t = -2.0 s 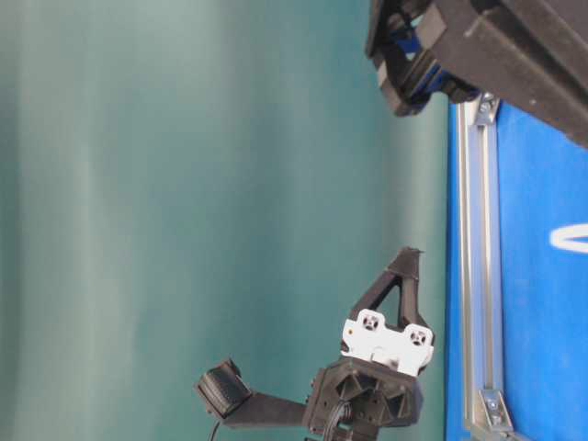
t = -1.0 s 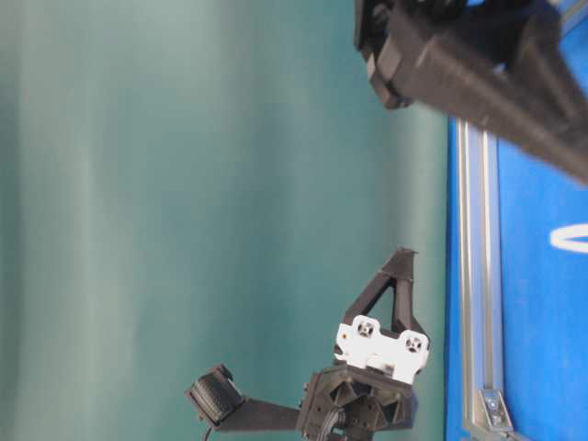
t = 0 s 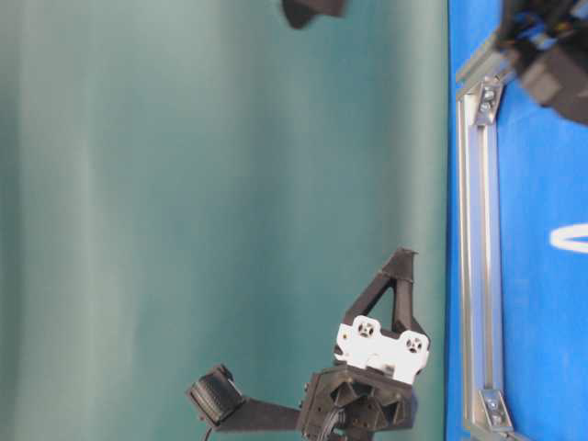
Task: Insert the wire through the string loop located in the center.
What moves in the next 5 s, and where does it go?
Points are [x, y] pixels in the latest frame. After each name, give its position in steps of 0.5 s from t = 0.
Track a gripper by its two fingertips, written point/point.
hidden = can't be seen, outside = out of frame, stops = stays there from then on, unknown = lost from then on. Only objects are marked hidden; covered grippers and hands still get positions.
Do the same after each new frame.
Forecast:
left gripper: [413, 251]/[405, 249] [413, 252]/[406, 250] [415, 253]/[407, 251] [417, 255]/[410, 253] [420, 257]/[412, 255] [422, 258]/[414, 256] stops

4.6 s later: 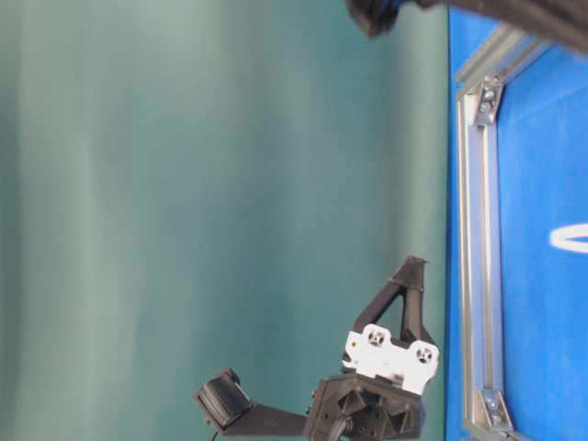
black USB cable: hidden hidden [569, 132] [555, 135] [557, 137] [559, 137] [557, 138] [557, 139] [568, 159] [576, 195] [578, 231]
right gripper: outside outside [562, 49]/[553, 57] [550, 58]/[541, 66] [554, 60]/[543, 68] [555, 60]/[545, 68] [553, 60]/[543, 69] [552, 61]/[542, 69] [565, 82]/[555, 90] [575, 130]/[565, 137] [580, 186]/[568, 192]

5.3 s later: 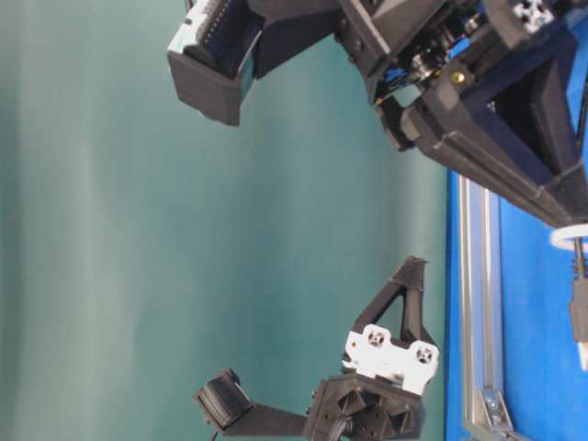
left gripper: [424, 260]/[415, 258] [441, 279]/[429, 276] [462, 299]/[447, 294] [479, 307]/[458, 298] [509, 314]/[477, 295] [586, 335]/[577, 324] [586, 321]/[578, 310] [586, 320]/[577, 310] [586, 317]/[577, 309] [586, 315]/[577, 303] [586, 313]/[576, 298]

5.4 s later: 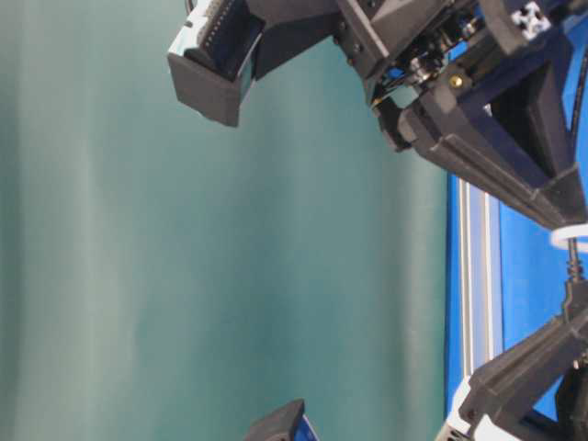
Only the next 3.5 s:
black USB cable: [573, 253] [568, 258] [563, 263] [560, 288] [566, 360] [571, 380] [575, 391] hidden
left gripper: [586, 311]/[576, 294] [586, 326]/[572, 312] [586, 341]/[569, 331] [585, 353]/[566, 345] outside outside outside outside
right gripper: [577, 220]/[565, 226] [581, 209]/[564, 223] [585, 199]/[564, 221] [586, 190]/[563, 217] [586, 185]/[558, 214] stops

